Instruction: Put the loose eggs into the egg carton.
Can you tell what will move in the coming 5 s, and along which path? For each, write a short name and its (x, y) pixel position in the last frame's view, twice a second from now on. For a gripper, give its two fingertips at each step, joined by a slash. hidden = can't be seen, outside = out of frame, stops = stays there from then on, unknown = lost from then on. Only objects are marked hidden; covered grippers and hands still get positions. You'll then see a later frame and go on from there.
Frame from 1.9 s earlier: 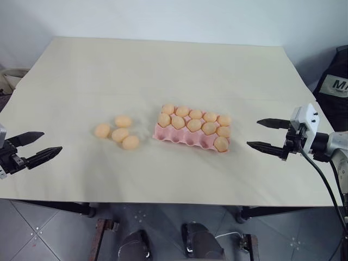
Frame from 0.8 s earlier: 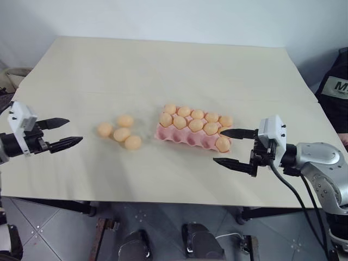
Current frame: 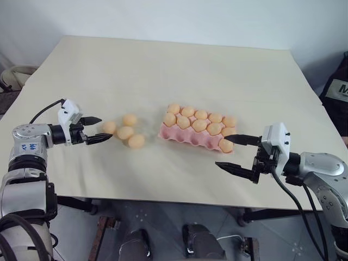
beige egg: (109, 128) (111, 127) (108, 127) (105, 104) (164, 101) (203, 119) (219, 132) (225, 133) (220, 142) stops
beige egg: (126, 133) (128, 133) (127, 132) (131, 132) (134, 130) hidden (136, 130) stops
beige egg: (136, 141) (137, 140) (137, 140) (140, 140) (143, 139) (146, 138) hidden hidden hidden (146, 139) (146, 139)
beige egg: (130, 120) (130, 120) (130, 120) (134, 119) (138, 118) hidden (141, 118) stops
left gripper: (102, 120)/(113, 135) (109, 118)/(120, 132) (107, 120)/(117, 129) (104, 97)/(114, 108) (166, 93)/(171, 107) (206, 110)/(208, 126) (223, 125)/(225, 140) (229, 126)/(231, 140) (228, 123)/(227, 147) (195, 101)/(200, 126) (126, 95)/(141, 114)
right gripper: (223, 138)/(215, 163) (232, 137)/(221, 162) (232, 136)/(221, 161) (233, 136)/(222, 160) (246, 138)/(233, 162) (277, 144)/(259, 167) (282, 148)/(263, 170) (281, 147)/(261, 169) (279, 146)/(259, 169) (271, 139)/(255, 162) (257, 134)/(246, 158)

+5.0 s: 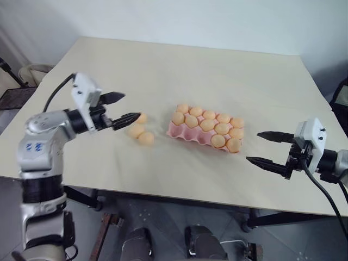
beige egg: (136, 131) (135, 132) (134, 132) (134, 132) (132, 130) (137, 123) (177, 119) (197, 125) (202, 131) (206, 136) (206, 136)
beige egg: (146, 139) (144, 140) (143, 139) (147, 141) (156, 145) (163, 147) (165, 146) hidden hidden hidden hidden
left gripper: (126, 95)/(141, 114) (82, 133)/(99, 149) (105, 123)/(122, 138) (128, 121)/(141, 135) (133, 123)/(143, 133) (139, 116)/(149, 126) (179, 111)/(188, 126) (200, 116)/(207, 132) (207, 119)/(211, 138) (211, 117)/(213, 138) (154, 105)/(168, 120)
right gripper: (257, 134)/(246, 158) (256, 129)/(246, 152) (253, 132)/(244, 156) (254, 135)/(245, 159) (256, 136)/(246, 159) (257, 135)/(246, 158) (257, 138)/(245, 160) (262, 142)/(250, 164) (270, 144)/(254, 167) (276, 143)/(257, 167) (262, 136)/(249, 160)

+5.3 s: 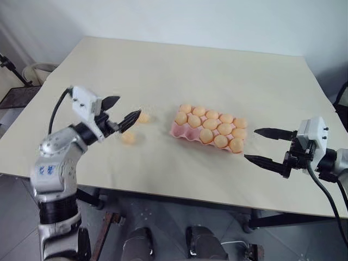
beige egg: (129, 137) (113, 135) (96, 131) (87, 127) (104, 119) (122, 111) (161, 114) (193, 124) (196, 131) stops
left gripper: (120, 97)/(141, 110) (86, 132)/(111, 136) (74, 132)/(98, 132) (79, 121)/(99, 120) (103, 113)/(118, 114) (128, 104)/(138, 109) (168, 107)/(176, 115) (197, 117)/(205, 129) (202, 122)/(210, 138) (173, 78)/(189, 90) (129, 80)/(151, 85)
right gripper: (253, 131)/(244, 156) (247, 129)/(240, 154) (242, 129)/(237, 154) (243, 131)/(238, 156) (246, 132)/(240, 156) (249, 132)/(242, 157) (260, 135)/(248, 160) (272, 139)/(256, 164) (275, 140)/(258, 164) (275, 135)/(258, 159) (268, 130)/(254, 155)

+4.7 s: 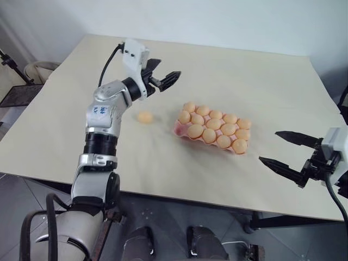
beige egg: (145, 117) (146, 117) (147, 117) (145, 117) (146, 117) (146, 117) (155, 102) (172, 116) (179, 125) stops
left gripper: (162, 60)/(181, 71) (107, 94)/(130, 94) (127, 110)/(147, 113) (138, 106)/(157, 111) (141, 108)/(157, 114) (144, 110)/(156, 116) (154, 96)/(168, 104) (171, 108)/(182, 121) (178, 116)/(187, 131) (174, 87)/(184, 102) (125, 103)/(132, 122)
right gripper: (275, 133)/(258, 157) (263, 129)/(251, 153) (258, 127)/(247, 152) (259, 134)/(249, 158) (260, 134)/(250, 159) (263, 135)/(251, 159) (263, 134)/(251, 158) (268, 142)/(253, 165) (271, 145)/(254, 168) (273, 135)/(256, 158) (273, 127)/(259, 151)

